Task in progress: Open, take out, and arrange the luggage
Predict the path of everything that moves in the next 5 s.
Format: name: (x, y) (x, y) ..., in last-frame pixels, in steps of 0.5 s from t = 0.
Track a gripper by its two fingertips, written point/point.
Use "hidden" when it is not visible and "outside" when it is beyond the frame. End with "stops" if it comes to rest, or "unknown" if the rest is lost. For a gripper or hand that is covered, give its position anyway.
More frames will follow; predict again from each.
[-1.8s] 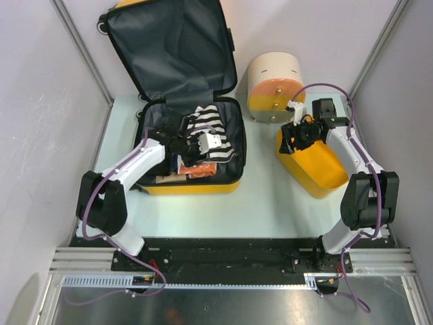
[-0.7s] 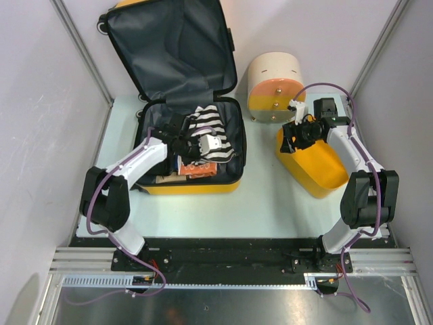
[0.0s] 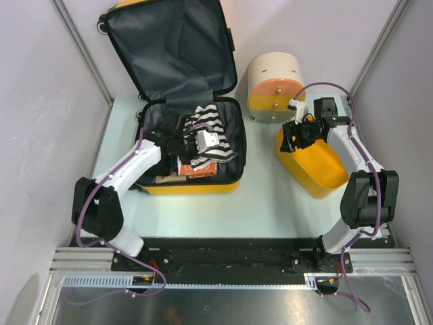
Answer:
black and white striped garment: (208, 137) (209, 136) (209, 136) (209, 136) (208, 136) (207, 136) (206, 135) (204, 134) (202, 131) (202, 126) (202, 125)
robot's left gripper: (199, 157)/(199, 157) (201, 159)/(204, 171) (201, 159)/(202, 164) (199, 156)/(201, 164) (194, 155)/(197, 167) (194, 162)/(195, 162) (198, 165)/(198, 165) (200, 161)/(200, 161) (199, 111)/(199, 111) (190, 115)/(194, 120) (158, 99)/(172, 106)
robot's right gripper: (281, 150)/(293, 145) (281, 150)/(293, 145) (281, 149)/(293, 144) (281, 149)/(293, 144) (280, 149)/(292, 144) (280, 149)/(291, 144) (279, 148)/(291, 143) (278, 148)/(289, 143) (278, 146)/(289, 140) (261, 138)/(271, 129) (212, 142)/(215, 125)

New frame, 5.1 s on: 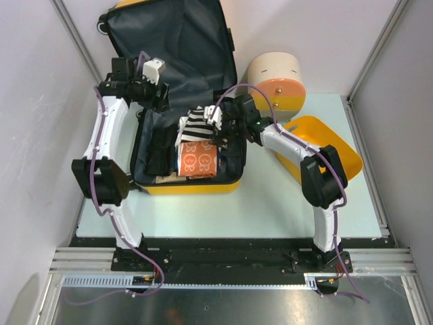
black and white striped garment: (202, 125) (202, 125) (202, 125) (203, 121) (219, 106) (273, 121) (321, 140) (314, 155) (310, 162) stops
robot's left gripper: (155, 100)/(170, 107) (157, 122)/(172, 128) (156, 123)/(171, 129) (156, 124)/(171, 130) (158, 121)/(173, 127) (166, 115)/(179, 121) (169, 120)/(182, 125) (177, 137)/(188, 146) (188, 106)/(199, 116) (196, 124)/(200, 127) (196, 124)/(197, 128)
robot's right gripper: (209, 143)/(211, 126) (203, 140)/(204, 123) (203, 143)/(202, 126) (204, 129)/(204, 127) (221, 102)/(221, 101) (308, 102)/(309, 102) (327, 137)/(328, 137) (301, 159)/(314, 153) (289, 134)/(304, 126) (271, 131)/(285, 123) (227, 119)/(236, 113)

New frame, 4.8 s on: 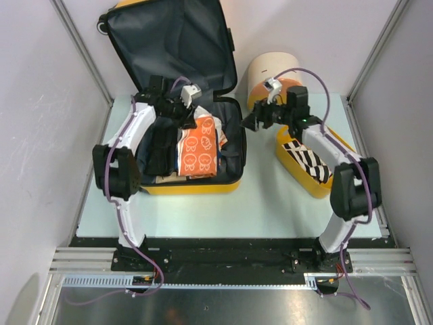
orange bunny-print towel: (199, 148) (198, 149) (198, 149) (198, 150) (196, 155) (196, 166) (197, 165) (198, 165) (203, 158) (266, 135) (300, 140)
robot's left gripper: (194, 123)/(197, 127) (196, 135)/(196, 135) (195, 134)/(195, 135) (181, 124)/(189, 135) (158, 119)/(169, 129) (159, 125)/(170, 134) (162, 129)/(172, 138) (162, 133)/(173, 142) (162, 132)/(173, 141) (171, 130)/(181, 140) (175, 128)/(184, 139)
robot's right gripper: (241, 124)/(251, 118) (213, 119)/(221, 114) (209, 125)/(215, 121) (210, 124)/(210, 124) (201, 151)/(201, 151) (215, 182)/(210, 169) (210, 148)/(211, 135) (202, 163)/(203, 154) (207, 152)/(207, 151) (286, 108)/(286, 107) (306, 138)/(306, 138)

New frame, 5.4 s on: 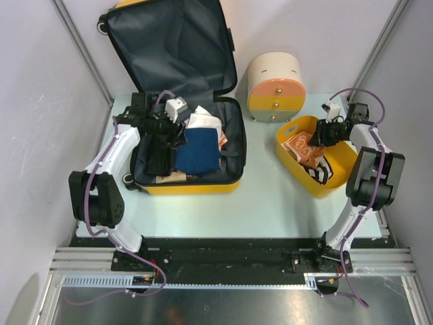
navy blue cloth: (198, 150) (198, 150) (199, 150) (200, 150) (201, 149) (200, 150) (201, 150) (201, 150) (200, 150) (202, 148) (215, 139)
robot's left gripper: (178, 132)/(188, 142) (191, 149)/(195, 164) (194, 152)/(193, 171) (196, 161)/(196, 161) (193, 148)/(196, 159) (182, 161)/(184, 174) (185, 158)/(185, 158) (185, 149)/(185, 149) (187, 146)/(187, 146) (187, 142)/(187, 142) (182, 131)/(192, 139)
robot's right gripper: (308, 144)/(313, 143) (305, 135)/(323, 130) (281, 126)/(297, 117) (253, 134)/(264, 120) (222, 155)/(227, 136) (220, 153)/(226, 135) (208, 156)/(213, 136) (190, 162)/(194, 140) (178, 164)/(187, 143) (191, 157)/(202, 139) (207, 137)/(208, 136)

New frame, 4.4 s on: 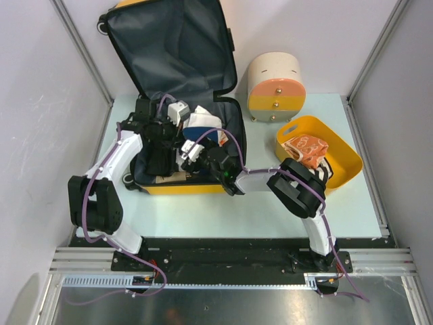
navy blue cloth: (201, 150) (214, 140) (226, 131) (265, 112) (307, 100) (316, 119) (312, 144) (316, 150) (319, 156) stops
white cloth: (200, 140) (200, 140) (200, 140) (200, 140) (200, 140) (200, 140) (200, 140) (200, 140) (201, 140) (204, 137) (209, 134)
robot's left gripper: (187, 143)/(187, 143) (183, 133)/(191, 138) (174, 116)/(188, 126) (176, 117)/(190, 128) (183, 120)/(197, 131) (183, 120)/(197, 131) (183, 121)/(197, 132) (187, 143)/(195, 156) (197, 159)/(197, 169) (199, 156)/(199, 156) (207, 146)/(207, 146)
robot's right gripper: (188, 157)/(200, 139) (205, 138)/(206, 137) (237, 115)/(238, 114) (278, 85)/(279, 84) (340, 91)/(341, 92) (326, 94)/(327, 95) (326, 163)/(328, 170) (341, 127)/(359, 143) (308, 123)/(331, 126) (283, 131)/(304, 128) (230, 153)/(236, 130)

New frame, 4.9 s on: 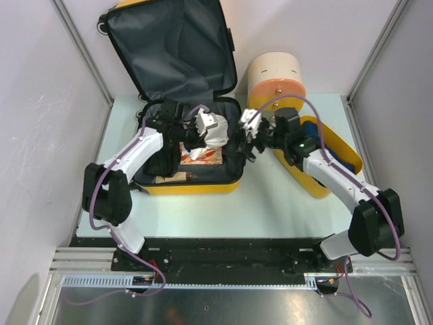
white cloth: (209, 133) (210, 135) (210, 136) (218, 133) (250, 122) (283, 111) (288, 107) (306, 121) (311, 138) (312, 147) (313, 148)
robot's left gripper: (206, 145)/(206, 145) (208, 147)/(208, 147) (206, 149)/(206, 149) (193, 126)/(201, 138) (188, 120)/(197, 132) (190, 120)/(198, 132) (190, 120)/(199, 132) (190, 122)/(199, 133) (192, 124)/(201, 135) (185, 127)/(196, 139) (196, 150)/(202, 167)
robot's right gripper: (237, 150)/(246, 128) (212, 164)/(208, 142) (204, 155)/(201, 141) (217, 140)/(217, 138) (255, 91)/(256, 90) (296, 93)/(297, 94) (307, 79)/(307, 80) (332, 115)/(333, 117) (341, 161)/(341, 163) (335, 142)/(353, 158) (317, 134)/(341, 139)

